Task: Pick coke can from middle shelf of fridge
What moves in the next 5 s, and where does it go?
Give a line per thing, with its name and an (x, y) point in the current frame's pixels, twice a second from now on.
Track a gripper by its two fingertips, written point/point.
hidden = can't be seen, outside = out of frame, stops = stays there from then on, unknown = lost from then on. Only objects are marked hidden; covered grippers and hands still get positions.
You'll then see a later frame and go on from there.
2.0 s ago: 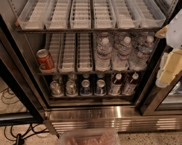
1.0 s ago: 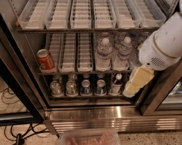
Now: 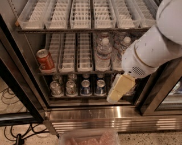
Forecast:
robot gripper with yellow fingers: (110, 101)/(125, 55) (85, 105)/(104, 57) (63, 104)/(87, 57) (62, 102)/(86, 55) (56, 105)/(82, 61) (49, 107)/(78, 67) (45, 103)/(77, 66) (44, 102)/(77, 65) (43, 99)/(77, 64) (34, 92)/(71, 61) (27, 89)/(64, 60)

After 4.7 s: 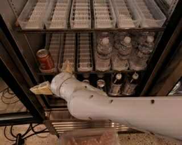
robot gripper with yellow fingers: (30, 89)/(68, 61) (25, 89)/(62, 60) (22, 88)/(61, 60) (19, 87)/(58, 63) (19, 84)/(60, 62) (21, 80)/(63, 57) (22, 77)/(62, 56) (23, 75)/(59, 56) (25, 74)/(58, 56) (26, 73)/(57, 56) (29, 71)/(56, 57)

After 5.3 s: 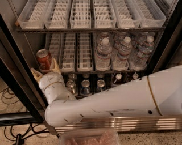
red coke can: (45, 60) (45, 60) (45, 60) (45, 60) (45, 60) (44, 58) (43, 54) (49, 54) (52, 56) (55, 58) (57, 61)
robot gripper with yellow fingers: (31, 69)/(53, 58) (33, 65)/(53, 56) (36, 61)/(53, 54) (35, 61)/(53, 54) (35, 61)/(53, 54) (34, 59)/(52, 52) (32, 55)/(51, 48) (37, 54)/(57, 47) (41, 55)/(60, 48) (43, 58)/(62, 50) (46, 61)/(65, 52)

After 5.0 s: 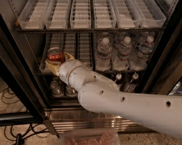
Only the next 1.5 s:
red coke can: (57, 61) (62, 65) (67, 70) (70, 73)
robot gripper with yellow fingers: (46, 61)/(65, 52) (51, 66)/(69, 56) (55, 70)/(74, 60) (59, 73)/(77, 63)

